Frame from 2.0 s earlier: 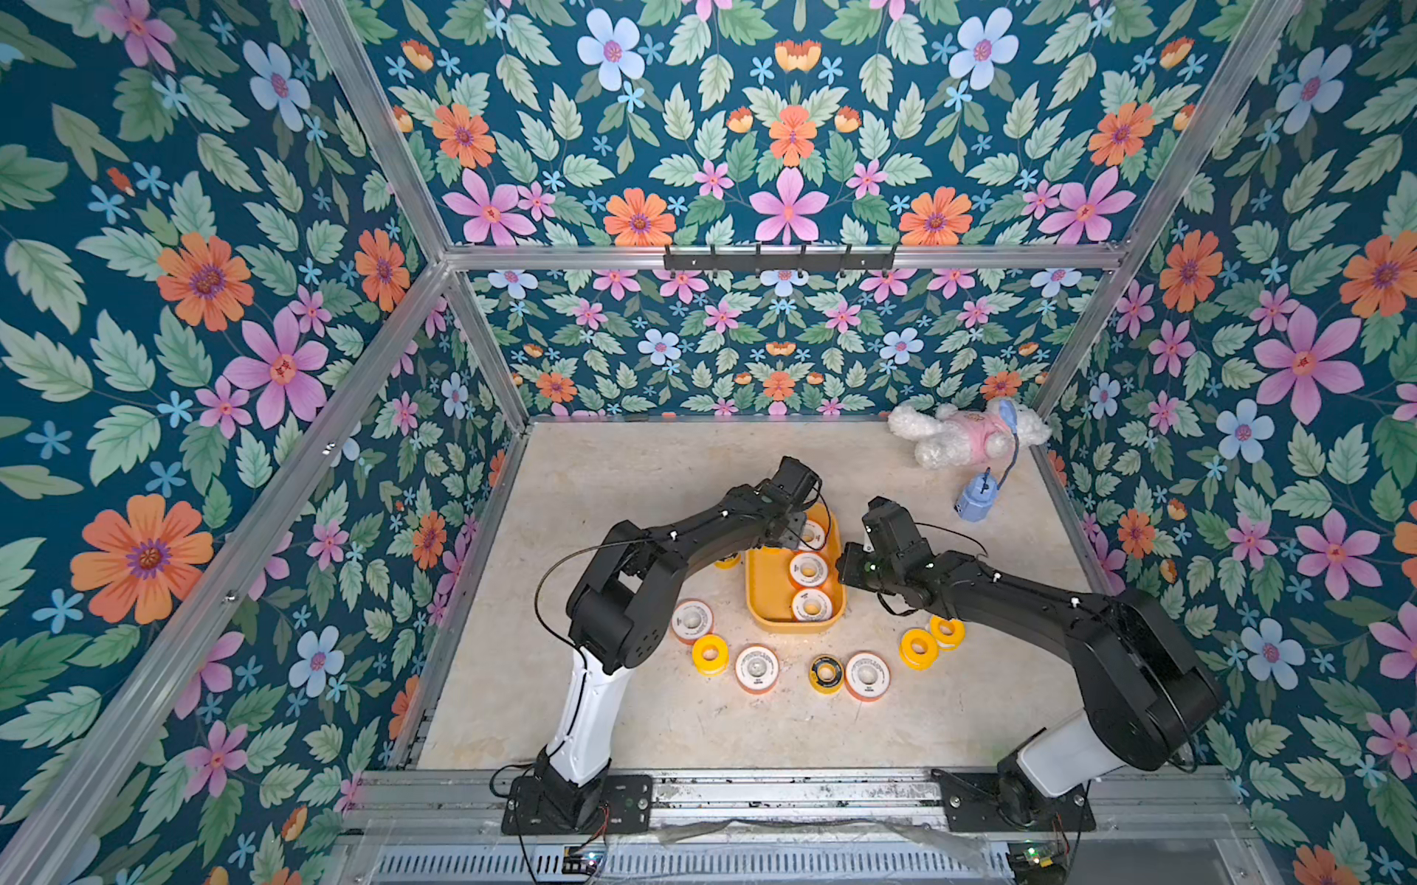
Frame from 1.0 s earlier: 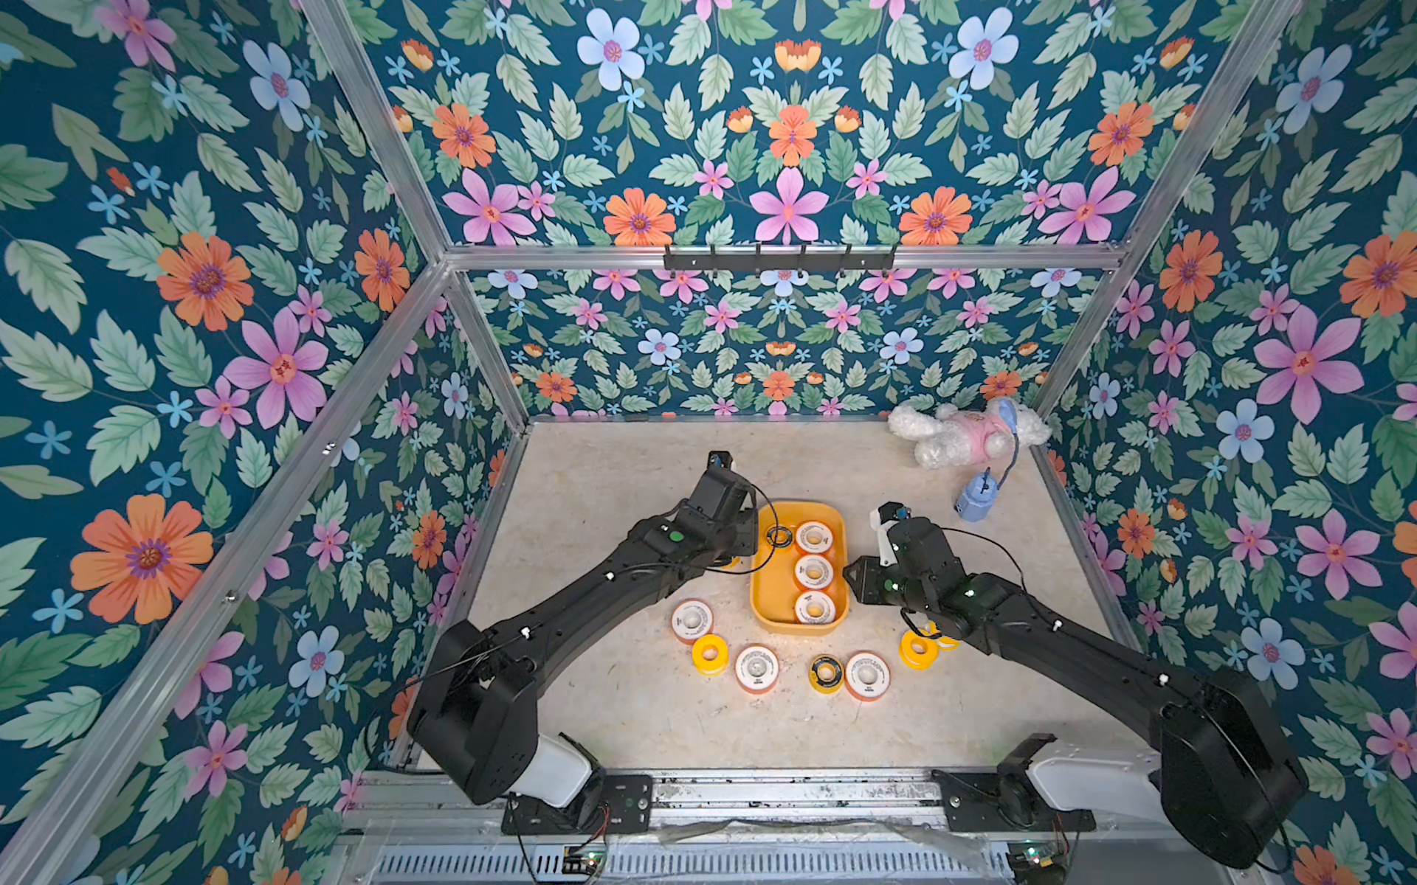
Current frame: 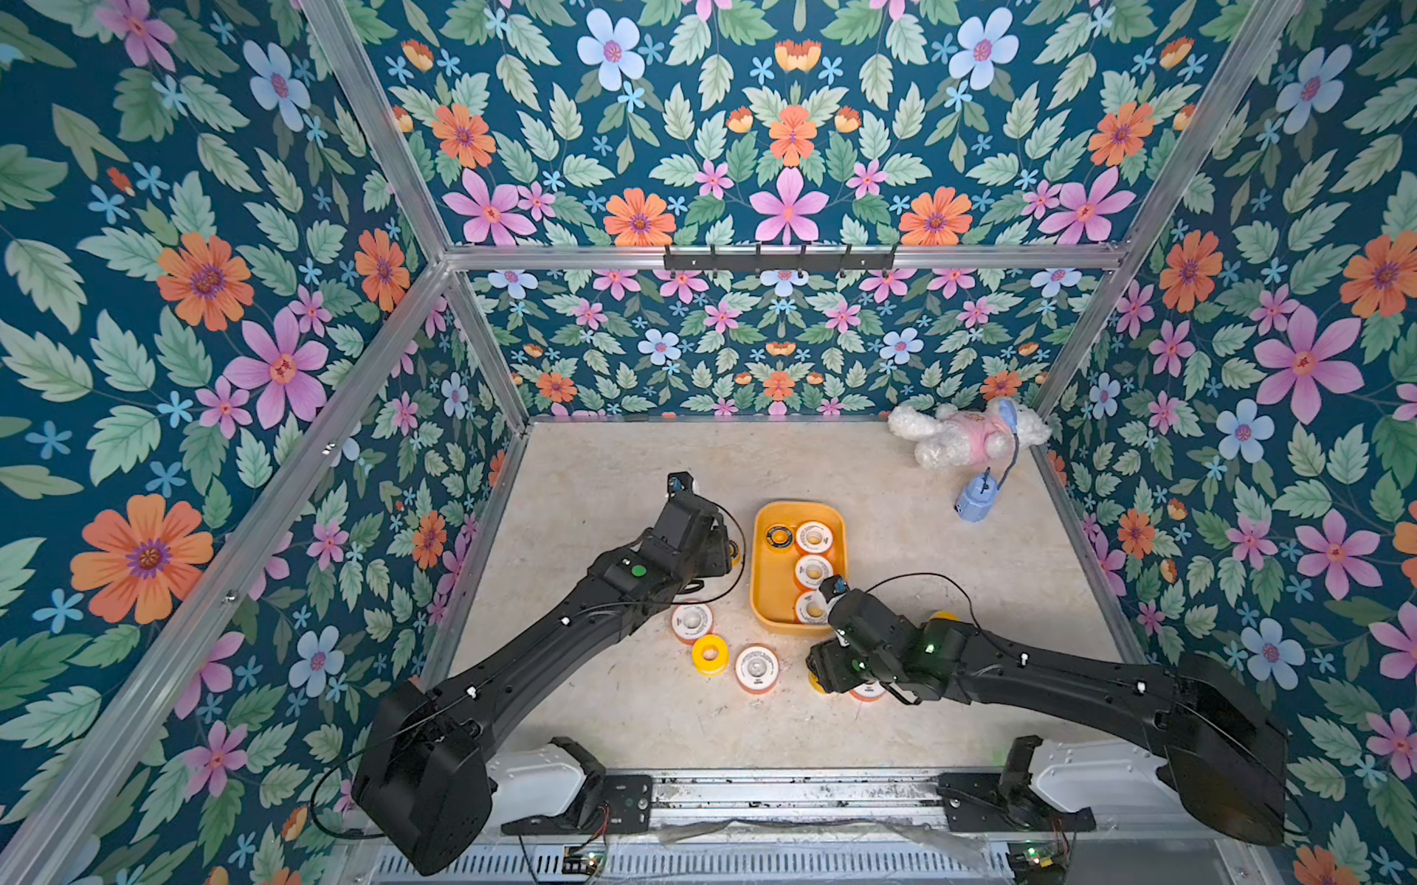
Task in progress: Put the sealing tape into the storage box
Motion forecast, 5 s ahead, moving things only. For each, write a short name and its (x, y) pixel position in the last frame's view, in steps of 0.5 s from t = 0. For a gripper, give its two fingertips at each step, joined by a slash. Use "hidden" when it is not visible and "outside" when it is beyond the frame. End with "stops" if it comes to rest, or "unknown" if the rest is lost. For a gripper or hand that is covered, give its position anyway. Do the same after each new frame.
yellow and black tape roll: (824, 673) hidden hidden hidden hidden (786, 604) (782, 566) (777, 553) hidden hidden hidden
right gripper: (810, 675)/(821, 650) (813, 686)/(828, 657) (810, 686)/(830, 662) (810, 688)/(828, 664) (799, 686)/(815, 662) (783, 631)/(795, 605) (776, 580)/(786, 553) stops

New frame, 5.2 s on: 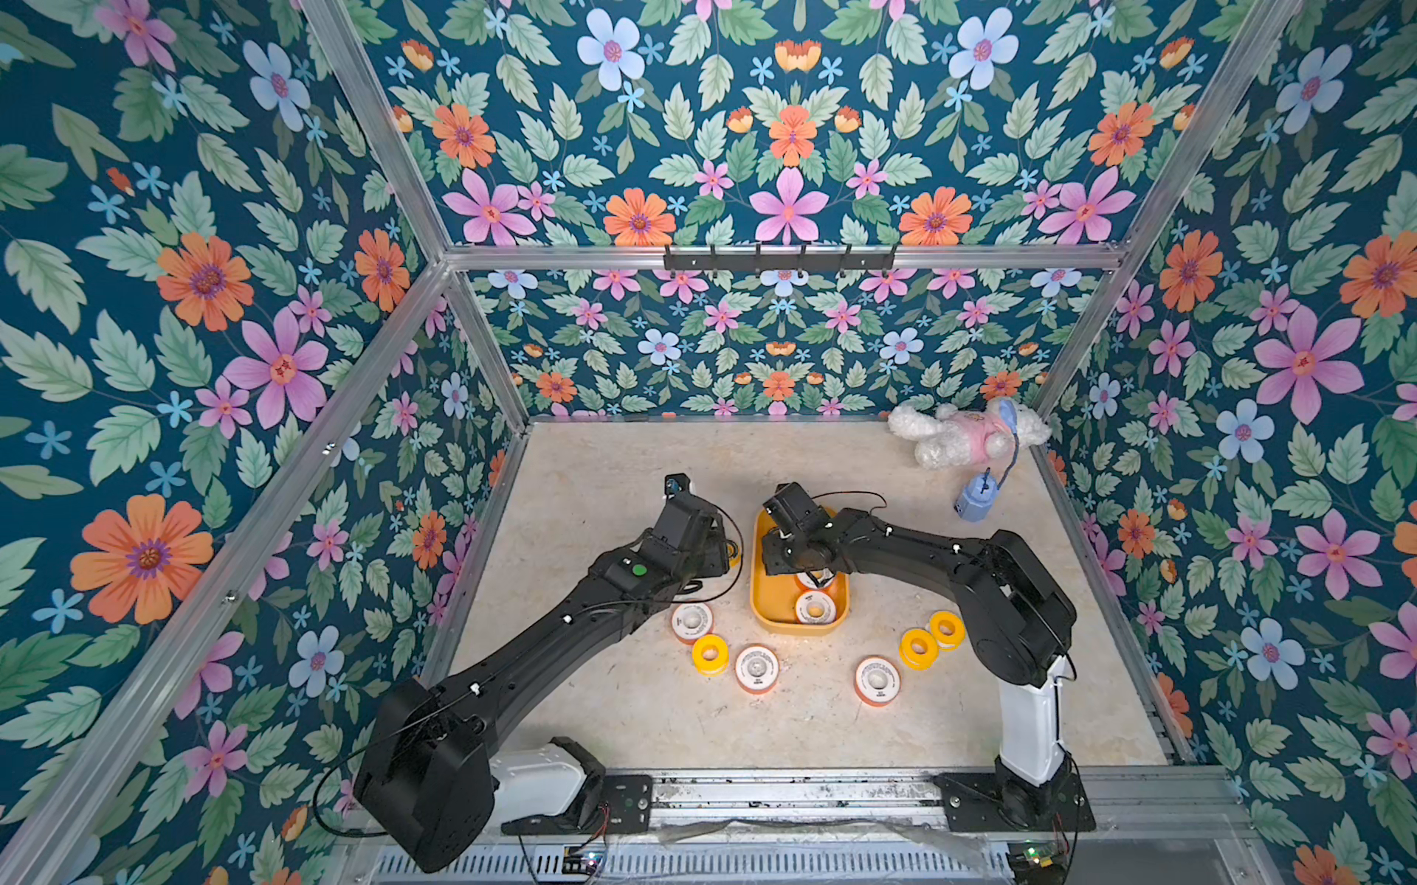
left gripper: (704, 560)/(731, 569) (704, 560)/(731, 569) (703, 561)/(729, 570) (707, 555)/(732, 567) (712, 549)/(739, 563) (715, 549)/(742, 562) (715, 549)/(738, 562) (724, 558)/(746, 570) (737, 569)/(759, 581) (751, 582)/(775, 595) (766, 595)/(790, 608)
right gripper: (768, 575)/(782, 553) (768, 577)/(780, 550) (780, 562)/(786, 534) (820, 559)/(824, 534) (843, 570)/(847, 544) stops

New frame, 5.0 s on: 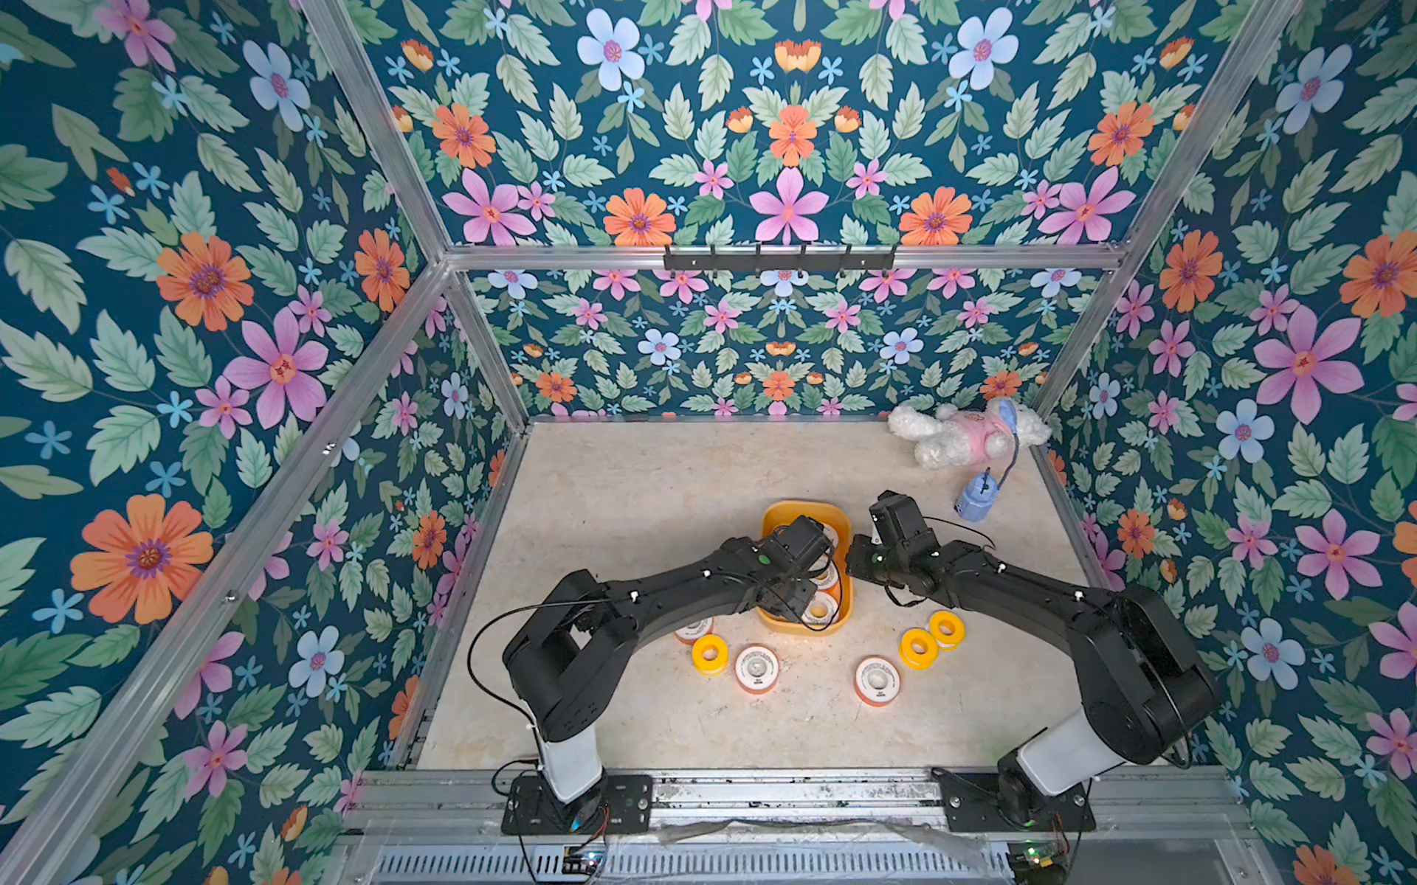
left gripper: (766, 595)/(790, 608) (766, 595)/(790, 608) (766, 597)/(792, 610) (765, 596)/(793, 611) (757, 585)/(785, 599) (721, 571)/(748, 581) (702, 567)/(728, 576) stops
right gripper: (848, 571)/(852, 544) (848, 571)/(852, 544) (848, 571)/(852, 544) (849, 571)/(854, 544) (855, 564)/(860, 538) (866, 593)/(872, 565) (859, 655)/(866, 625) (857, 689)/(865, 655) stops

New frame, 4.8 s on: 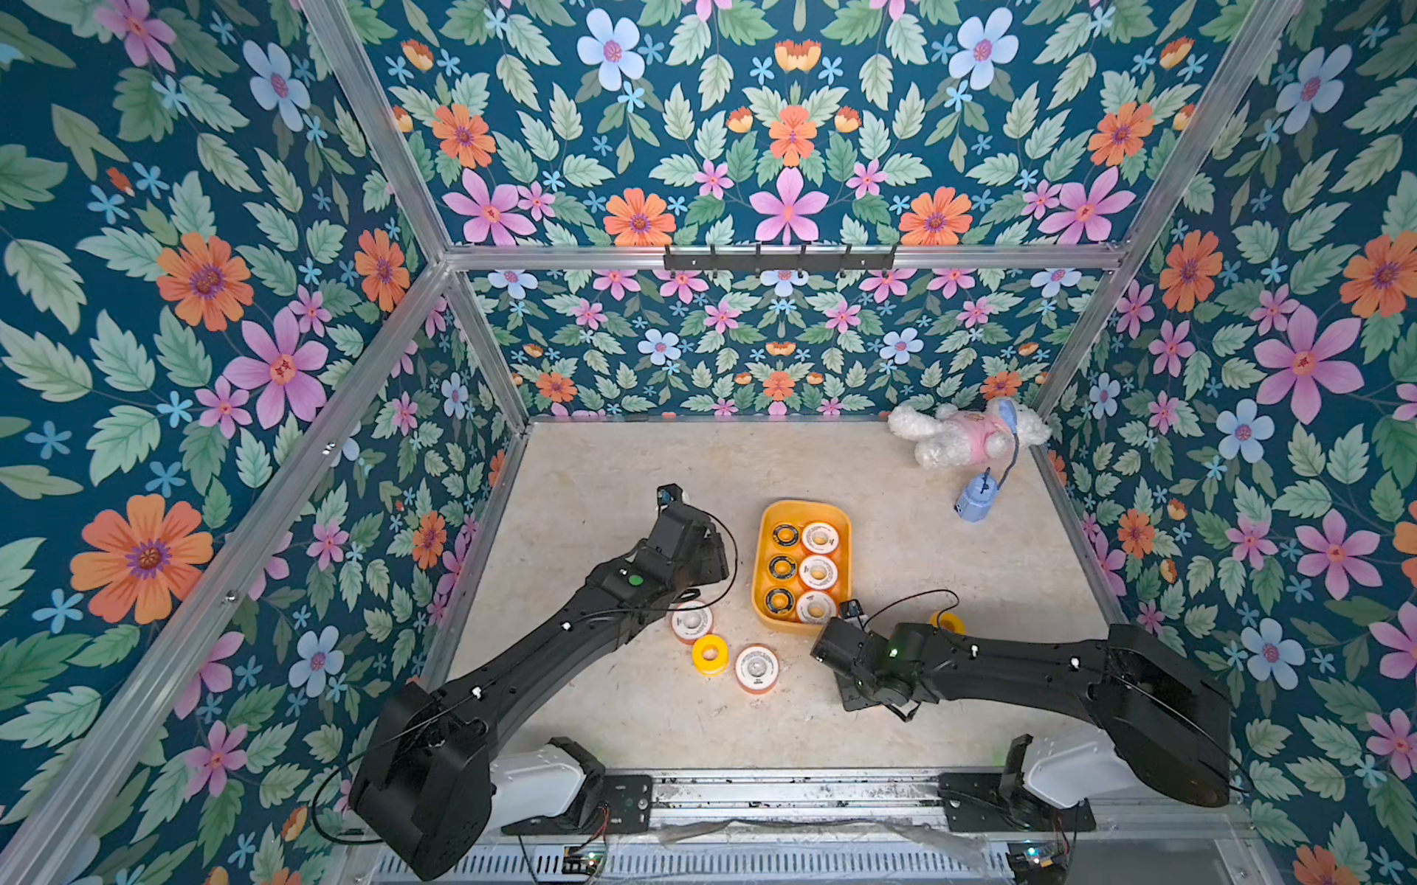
white and orange tape roll: hidden hidden (828, 611) (822, 563) (817, 526) stops
left gripper: (700, 566)/(726, 575) (700, 566)/(726, 575) (700, 566)/(726, 575) (700, 566)/(726, 575) (700, 566)/(726, 575) (700, 566)/(726, 575) (700, 566)/(726, 575) (699, 567)/(726, 576) (687, 579)/(717, 590) (672, 607)/(701, 624) (673, 617)/(698, 638)
right gripper: (852, 699)/(872, 664) (841, 690)/(857, 657) (824, 628)/(832, 593) (815, 578)/(823, 545) (808, 539)/(816, 508) (808, 544)/(819, 513) (808, 544)/(821, 513) (809, 543)/(821, 510) (825, 535)/(835, 503) (856, 530)/(862, 502) (862, 533)/(869, 507)

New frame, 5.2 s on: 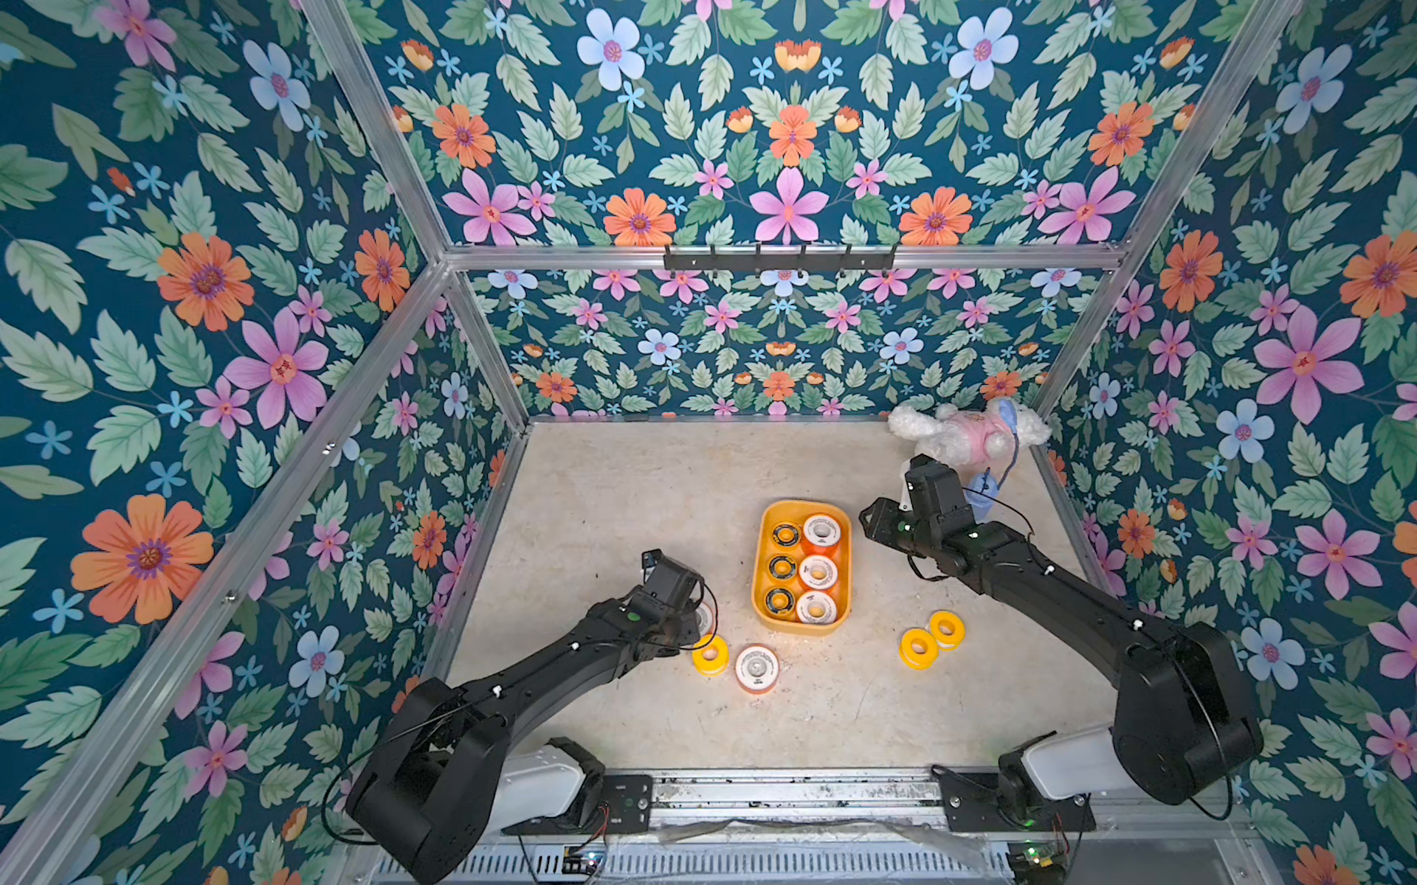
white and orange tape roll: (691, 619) hidden hidden hidden (748, 574) (790, 569) (803, 567) stops
left gripper: (675, 615)/(700, 637) (677, 613)/(702, 635) (675, 610)/(701, 629) (690, 592)/(714, 613) (735, 565)/(754, 592) (777, 556)/(793, 587) (790, 554)/(808, 584) (799, 553)/(819, 582) (799, 552)/(821, 582) (796, 547)/(816, 577) (770, 548)/(789, 576)
right gripper: (861, 533)/(868, 507) (861, 531)/(868, 504) (857, 541)/(864, 514) (852, 551)/(859, 524) (845, 558)/(852, 532) (841, 560)/(848, 533) (841, 560)/(848, 533) (841, 560)/(848, 533) (841, 560)/(848, 533) (843, 556)/(849, 530) (831, 566)/(838, 540)

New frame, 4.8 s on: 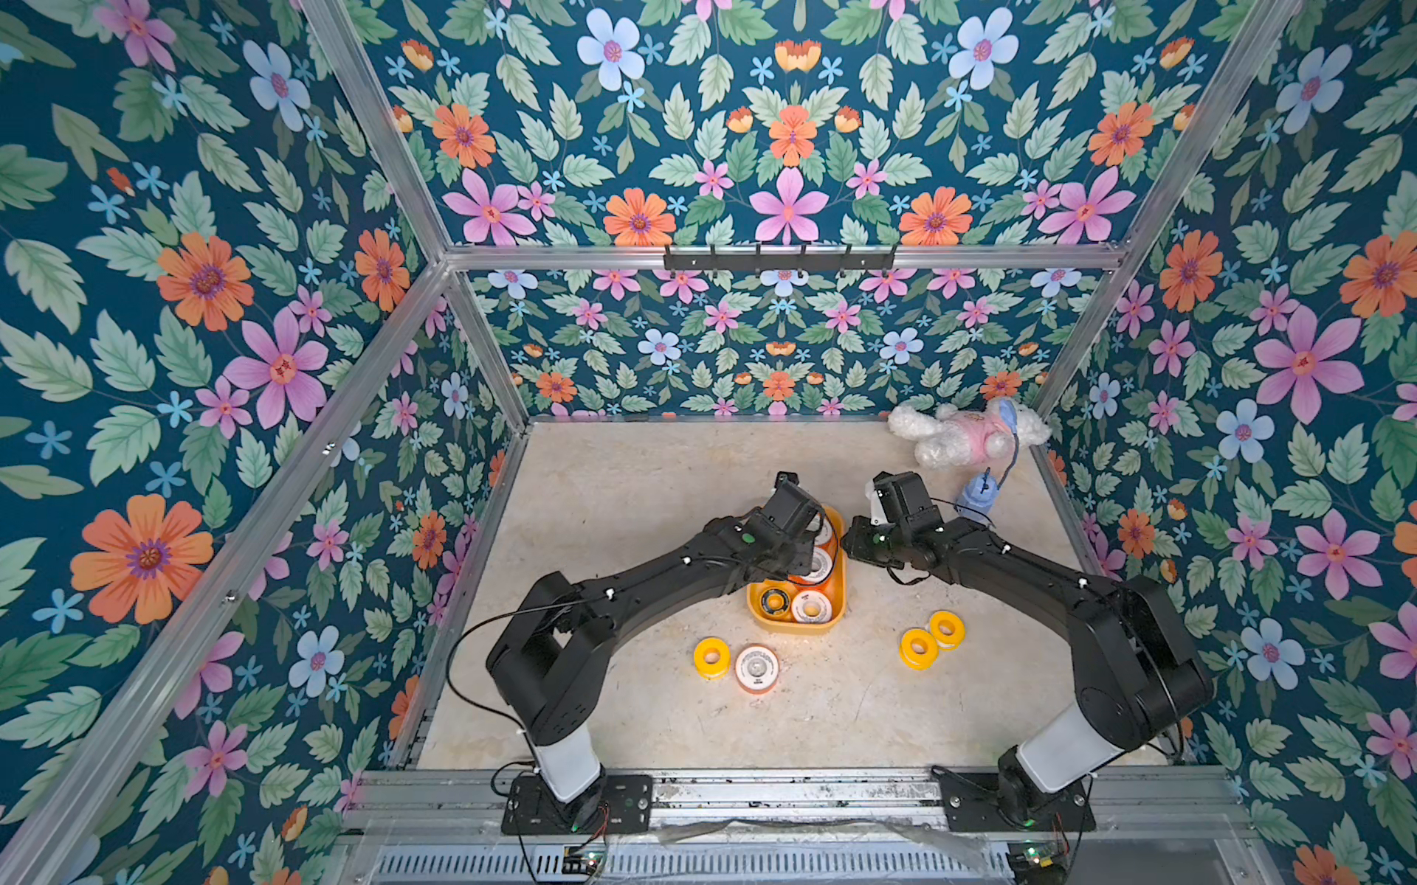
white and orange tape roll: (757, 668) (757, 668) (757, 668) hidden hidden hidden hidden (751, 644) (782, 594) (808, 600) hidden
left gripper: (793, 544)/(810, 573) (738, 557)/(759, 578) (684, 571)/(711, 582) stops
right gripper: (844, 553)/(850, 527) (802, 596)/(809, 569) (755, 646)/(762, 617) (750, 662)/(761, 631) (745, 678)/(760, 644) (742, 690)/(759, 655) (740, 685)/(757, 652) (740, 662)/(755, 629) (773, 612)/(785, 579) (799, 617)/(810, 584) (801, 622)/(813, 589)

